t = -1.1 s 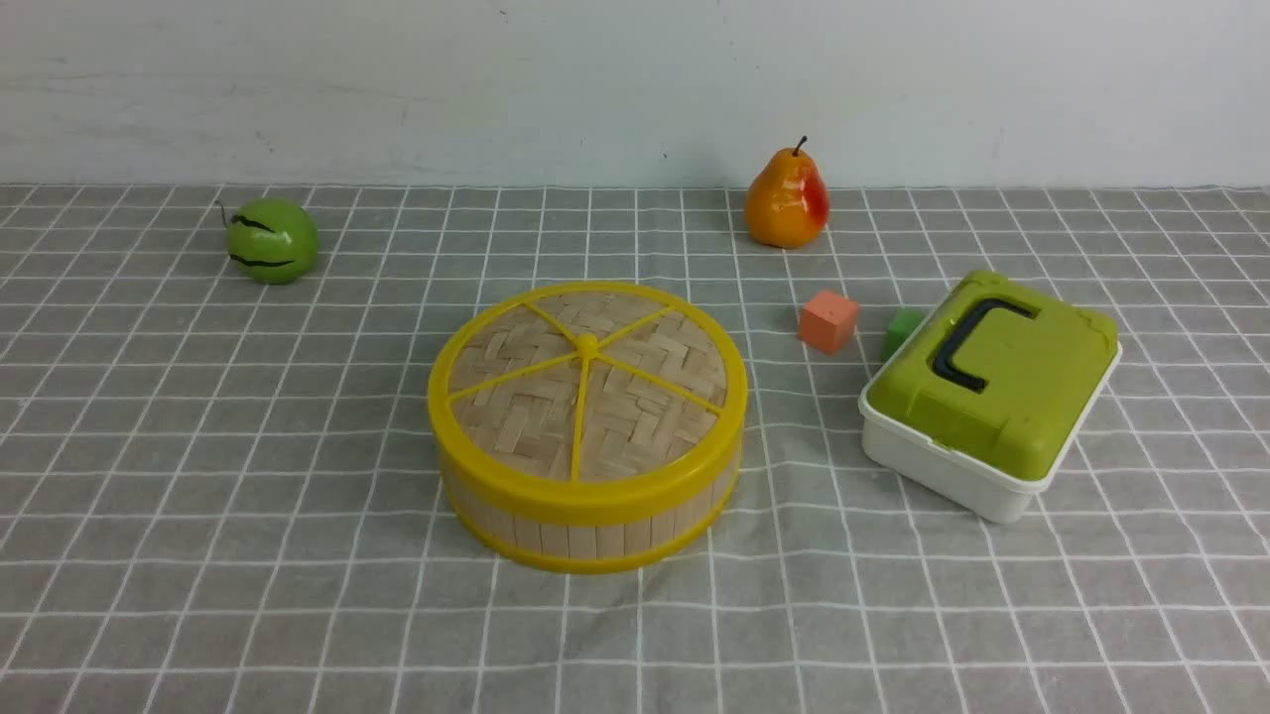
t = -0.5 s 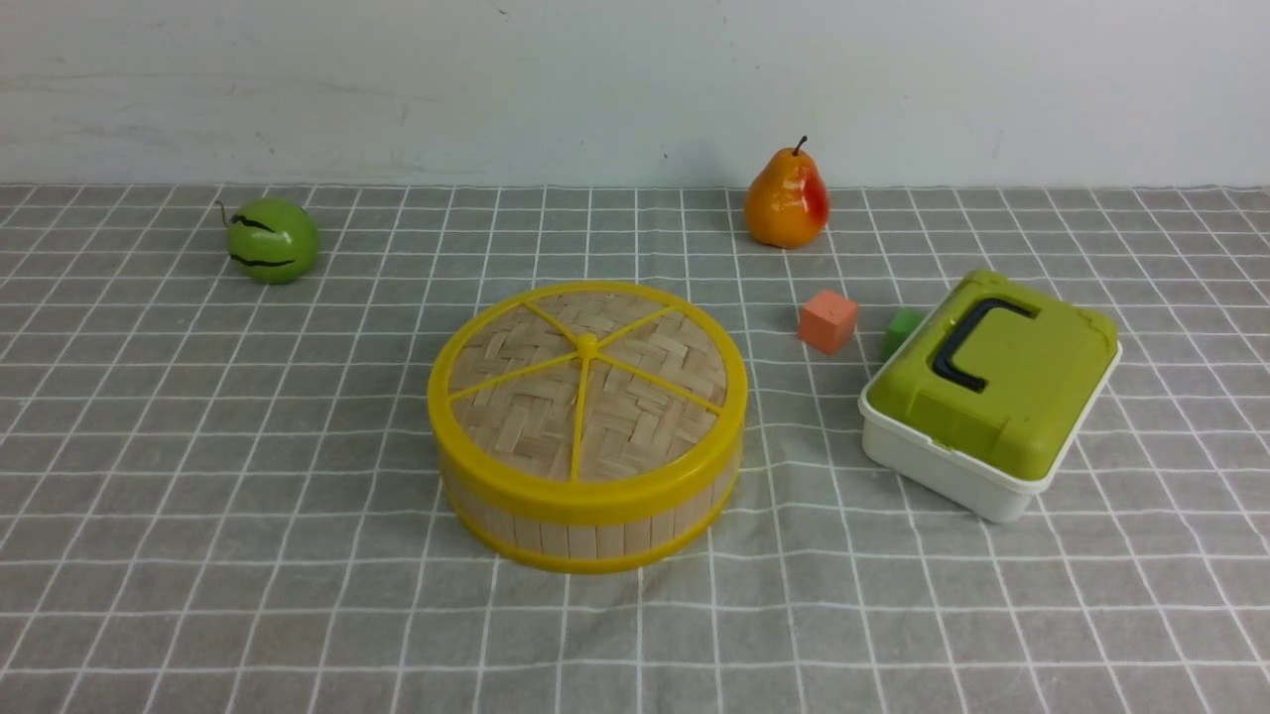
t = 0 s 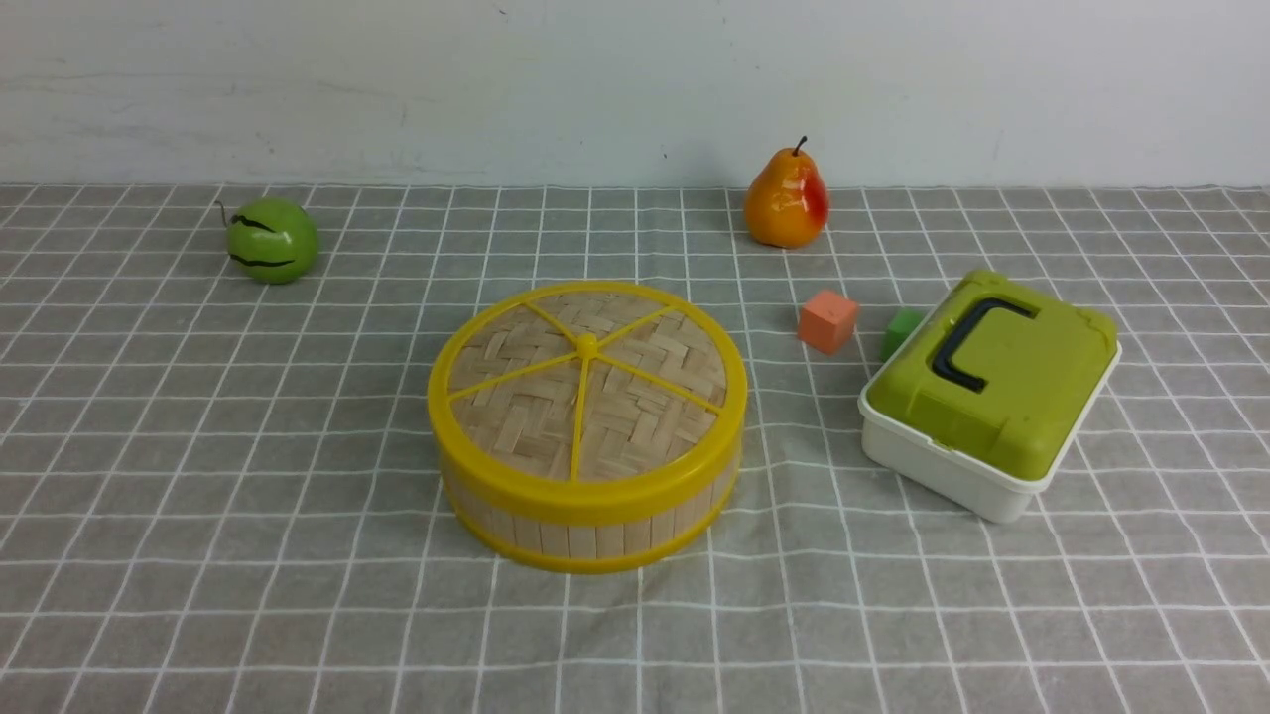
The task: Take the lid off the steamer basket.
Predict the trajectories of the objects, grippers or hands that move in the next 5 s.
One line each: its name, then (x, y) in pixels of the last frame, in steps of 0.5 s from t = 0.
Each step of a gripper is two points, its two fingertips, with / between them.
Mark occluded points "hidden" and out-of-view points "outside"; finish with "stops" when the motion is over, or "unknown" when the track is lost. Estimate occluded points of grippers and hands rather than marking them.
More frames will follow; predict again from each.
yellow-rimmed woven bamboo steamer lid: (587, 395) (587, 395) (587, 395) (587, 395) (587, 395) (587, 395) (587, 395) (586, 385) (559, 238) (206, 45) (215, 393)
robot's left gripper: outside outside outside outside (282, 424)/(320, 413) (539, 303)/(554, 306) (550, 310)/(613, 331) (572, 347)/(601, 358) (575, 276)/(594, 280) outside (188, 367)/(208, 363)

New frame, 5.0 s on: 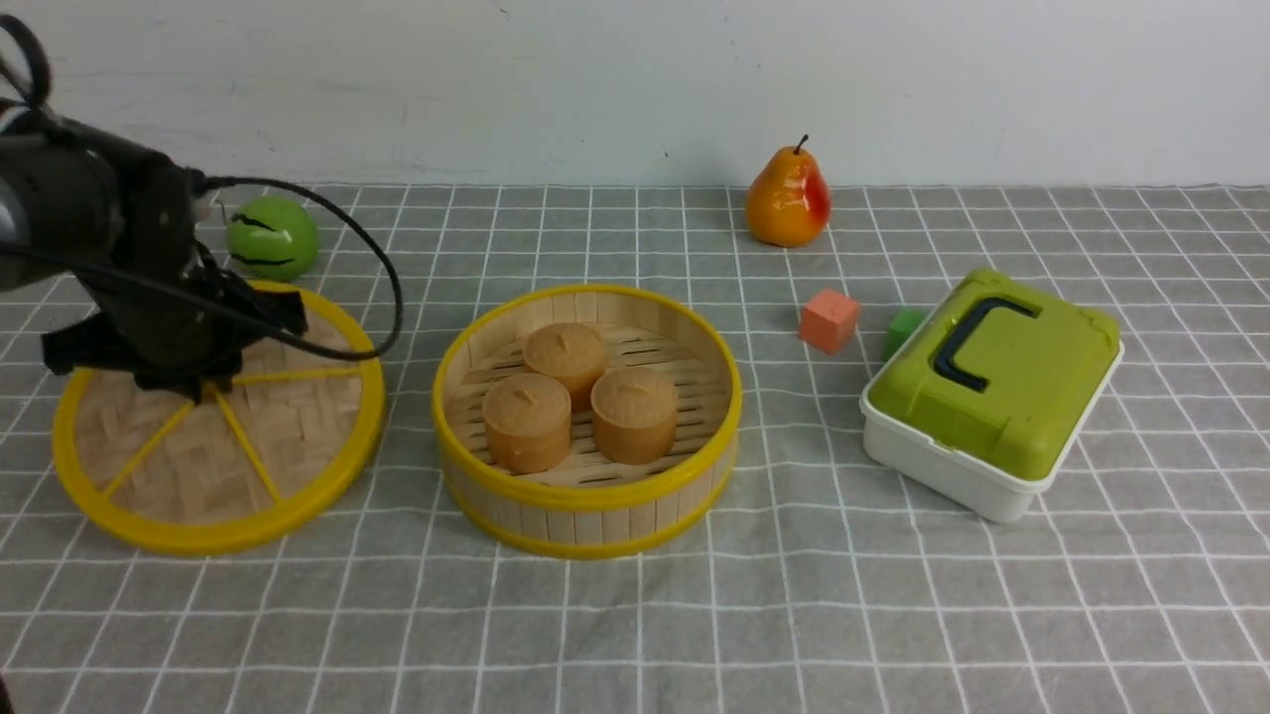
yellow-rimmed woven bamboo steamer lid: (218, 418) (270, 438) stops
robot's left gripper: (203, 383)/(222, 379) (273, 354)/(342, 347) (14, 25)/(14, 25) outside outside outside outside stops

